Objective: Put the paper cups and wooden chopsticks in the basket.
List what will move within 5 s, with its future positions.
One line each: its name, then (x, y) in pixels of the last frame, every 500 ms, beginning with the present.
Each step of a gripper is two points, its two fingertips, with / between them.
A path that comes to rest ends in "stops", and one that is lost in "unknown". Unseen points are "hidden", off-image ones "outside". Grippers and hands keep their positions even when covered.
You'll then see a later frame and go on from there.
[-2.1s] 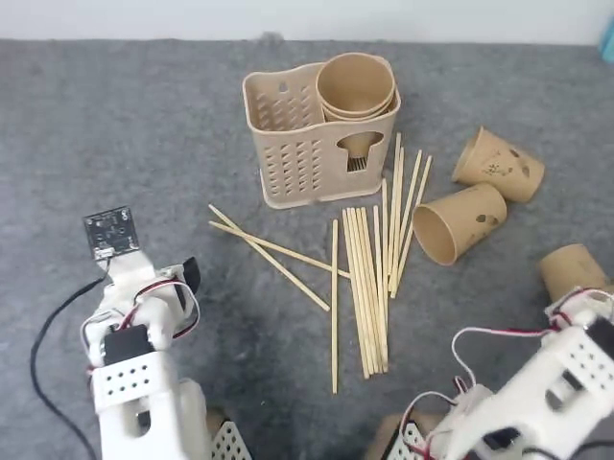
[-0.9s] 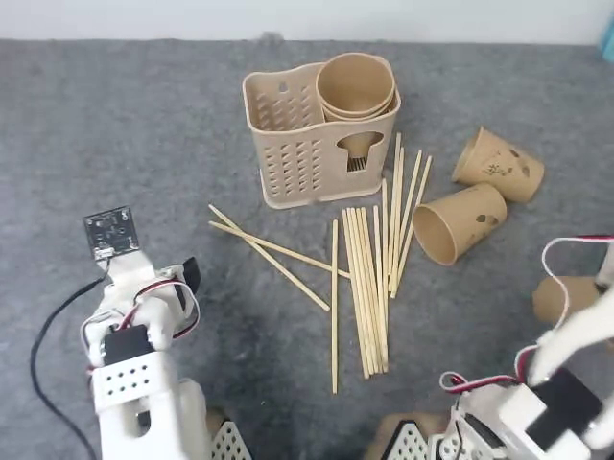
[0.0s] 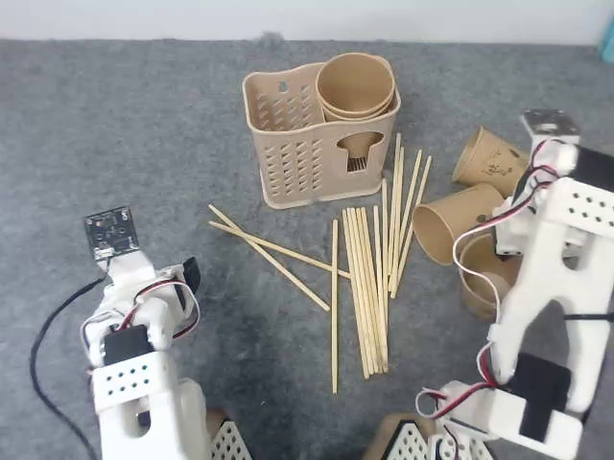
brown paper cup: (492, 276) (500, 278) (502, 273) (501, 264) (513, 207) (447, 119) (376, 85) (361, 88) (356, 84) (356, 87) (356, 90)
right gripper: (508, 271)/(523, 275) (516, 274)/(529, 279) (520, 274)/(532, 279) (523, 268)/(534, 274) (538, 215)/(549, 220) (477, 124)/(490, 126) (407, 88)/(419, 88) (390, 88)/(402, 88) (407, 77)/(441, 77) (424, 133)/(454, 135) (440, 189)/(467, 194)

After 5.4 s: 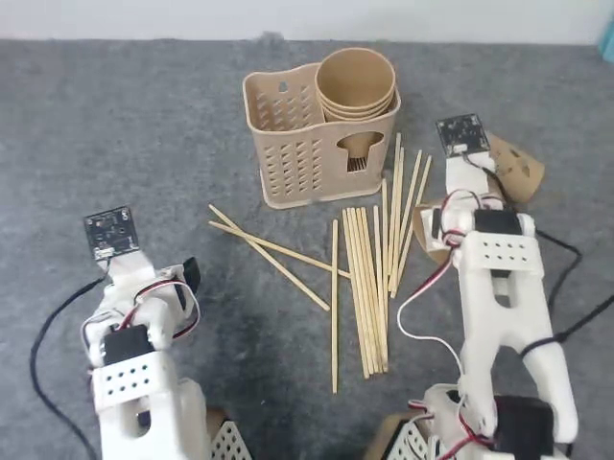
brown paper cup: (460, 223) (484, 222) (490, 220) (460, 177) (413, 108) (382, 68) (373, 70) (361, 79) (356, 84) stops
brown paper cup: (499, 166) (500, 162) (503, 156) hidden hidden hidden (505, 152) hidden (505, 152) (505, 152) (555, 171)
right gripper: (454, 234)/(477, 241) (489, 229)/(505, 233) (509, 221)/(522, 224) (488, 176)/(502, 178) (447, 107)/(462, 108) (417, 68)/(432, 68) (403, 74)/(420, 74) (431, 73)/(456, 77) (478, 103)/(510, 108) (484, 136)/(519, 138) (535, 165)/(563, 171)

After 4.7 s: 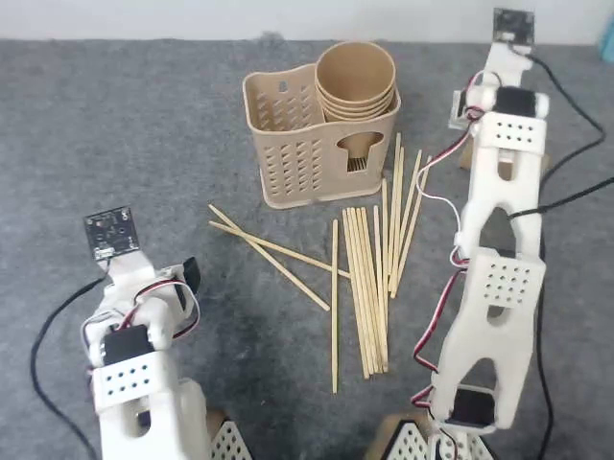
brown paper cup: (505, 152) (589, 184) hidden hidden hidden hidden hidden hidden hidden hidden hidden
right gripper: (477, 144)/(513, 144) (574, 180)/(596, 189) outside outside outside outside outside outside outside outside outside

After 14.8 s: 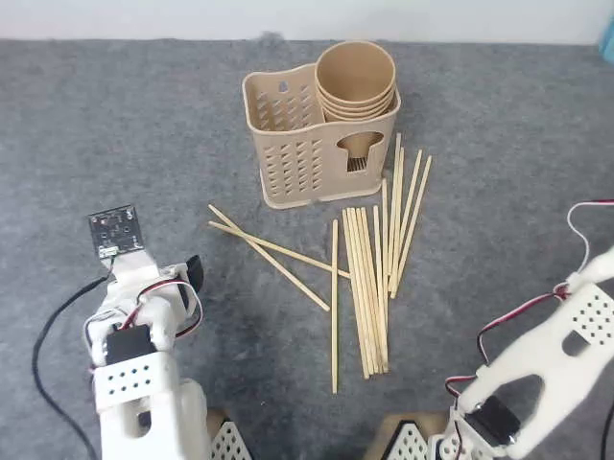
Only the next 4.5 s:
brown paper cup: hidden hidden (612, 245) (564, 188) (499, 83) (416, 41) (378, 54) (360, 70) (355, 77) (355, 78)
right gripper: outside outside outside (518, 146)/(531, 149) (455, 69)/(468, 72) (365, 37)/(377, 38) (333, 62)/(346, 60) (331, 69)/(356, 61) (346, 46)/(379, 50) (422, 131)/(453, 134)

